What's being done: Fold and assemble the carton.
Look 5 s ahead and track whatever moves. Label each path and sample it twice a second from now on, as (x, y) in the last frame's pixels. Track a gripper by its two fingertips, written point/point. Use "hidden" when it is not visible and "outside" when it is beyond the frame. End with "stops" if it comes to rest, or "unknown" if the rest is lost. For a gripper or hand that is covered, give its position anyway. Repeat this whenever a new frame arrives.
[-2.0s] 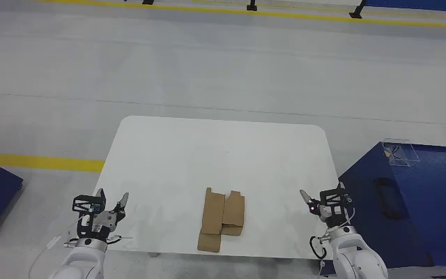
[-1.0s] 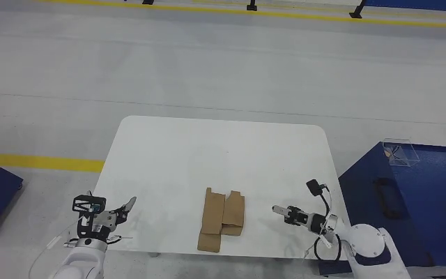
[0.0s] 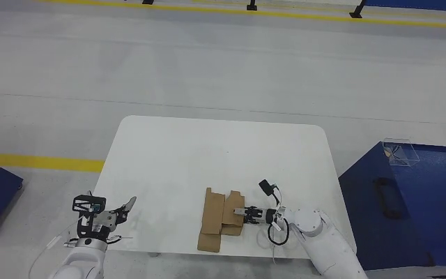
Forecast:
brown cardboard carton: (222, 218) (218, 211) (219, 189) (229, 158) (246, 152) (262, 153) (279, 153) (303, 142) (330, 127) (338, 124) (274, 167)
robot's right gripper: (234, 210)/(242, 216) (229, 206)/(232, 209) (227, 182)/(227, 182) (263, 156)/(263, 156) (263, 159)/(263, 158) (263, 159)/(263, 158) (295, 151)/(294, 152) (254, 172)/(254, 172) (266, 153)/(266, 153) (346, 134)/(345, 134) (295, 179)/(295, 179)

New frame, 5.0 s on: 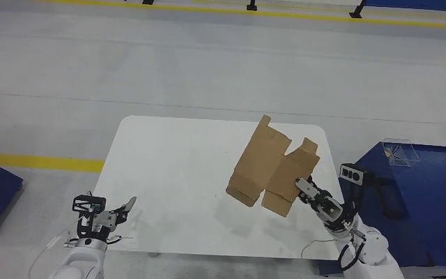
brown cardboard carton: (274, 167) (293, 160) (307, 137) (269, 172) (247, 206) (376, 178) (291, 171) (289, 173) (336, 136) (305, 153) (285, 168)
robot's right gripper: (295, 179)/(295, 179) (317, 178)/(317, 177) (404, 176)/(405, 174) (280, 192)/(280, 191) (271, 228)/(272, 227) (388, 219)/(389, 218) (308, 190)/(308, 189) (306, 191)/(306, 190) (360, 150)/(359, 150) (314, 168)/(314, 168) (295, 171)/(295, 171)

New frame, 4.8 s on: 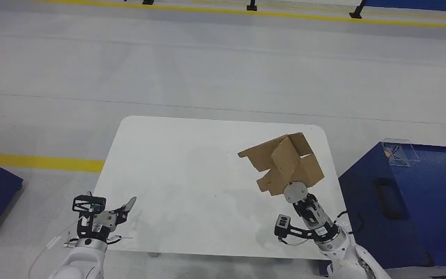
brown cardboard carton: (286, 163) (283, 174) (281, 185) (264, 200) (243, 216) (222, 232) (213, 237) (215, 243) (213, 215) (221, 200) (231, 190)
robot's left gripper: (91, 193)/(136, 199) (91, 193)/(136, 199) (91, 193)/(136, 199) (91, 194)/(137, 199) (147, 207)/(150, 195) (182, 232)/(174, 218) (195, 238)/(194, 230) (203, 243)/(203, 243) (199, 219)/(199, 219) (203, 188)/(202, 188) (219, 196)/(218, 195)
robot's right gripper: (289, 182)/(289, 182) (344, 163)/(343, 163) (303, 196)/(302, 196) (301, 196)/(300, 196) (277, 206)/(276, 206) (243, 232)/(242, 232) (234, 236)/(233, 236) (233, 233)/(231, 234) (276, 208)/(253, 214) (286, 222)/(262, 216) (258, 216)/(245, 212)

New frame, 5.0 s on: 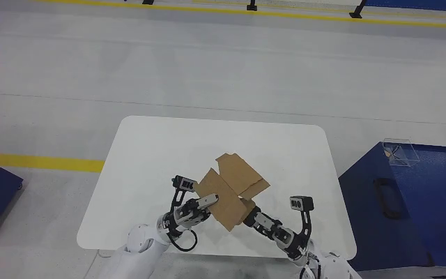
brown cardboard carton: (231, 190) (244, 191) (256, 192) (261, 197) (246, 208) (229, 228) (217, 246) (223, 240) (228, 234) (237, 225) (241, 221)
robot's left gripper: (219, 196)/(218, 195) (224, 197)/(224, 197) (216, 188)/(197, 181) (187, 185)/(152, 179) (187, 186)/(153, 181) (184, 184)/(153, 186) (212, 208)/(201, 204) (220, 215)/(211, 205) (219, 205)/(210, 198) (210, 200)/(206, 206) (199, 207)/(218, 219)
robot's right gripper: (258, 216)/(245, 212) (242, 215)/(242, 215) (254, 210)/(254, 209) (270, 203)/(269, 203) (269, 203)/(269, 203) (241, 238)/(241, 238) (231, 256)/(231, 256) (238, 244)/(238, 244) (237, 241)/(237, 241) (251, 226)/(251, 226) (253, 227)/(253, 226)

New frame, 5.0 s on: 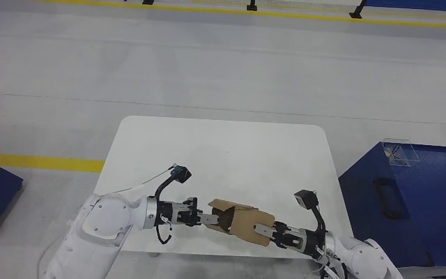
brown cardboard carton: (241, 221) (242, 221) (241, 222) (236, 224) (235, 225) (234, 227) (229, 230) (223, 232) (219, 232) (222, 228) (232, 204)
robot's left gripper: (199, 207)/(218, 219) (200, 208)/(220, 216) (203, 210)/(225, 218) (201, 209)/(224, 218) (189, 205)/(213, 211) (189, 215)/(217, 221) (196, 217)/(222, 224) (214, 221)/(215, 221) (214, 218)/(215, 218) (214, 218)/(215, 218) (232, 213)/(233, 213)
robot's right gripper: (253, 227)/(253, 226) (250, 230)/(250, 230) (250, 233)/(250, 233) (245, 231)/(245, 231) (247, 229)/(247, 229) (246, 232)/(246, 232) (244, 234)/(244, 234) (246, 232)/(246, 232) (258, 231)/(254, 225) (259, 231)/(255, 225) (279, 203)/(273, 205)

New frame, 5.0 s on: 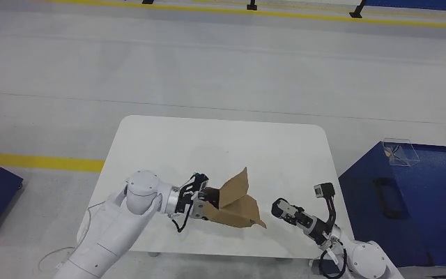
brown cardboard carton: (232, 204) (236, 196) (241, 191) (243, 189) (244, 188) (246, 189) (245, 189) (243, 188) (243, 192) (245, 198) (247, 201)
robot's left gripper: (232, 213)/(233, 213) (237, 208)/(237, 207) (243, 206)/(243, 206) (245, 202)/(245, 202) (246, 203)/(247, 202) (248, 203)/(248, 203) (248, 203)/(248, 202) (246, 202)/(246, 201) (245, 205)/(246, 204) (248, 212)/(248, 211) (250, 215)/(250, 215)
robot's right gripper: (279, 203)/(273, 205) (281, 197)/(278, 199) (266, 200)/(271, 204) (254, 208)/(260, 212) (256, 208)/(259, 212) (270, 198)/(269, 205) (269, 202)/(267, 206) (260, 207)/(260, 211) (269, 199)/(269, 206) (260, 199)/(264, 206) (257, 195)/(263, 203)

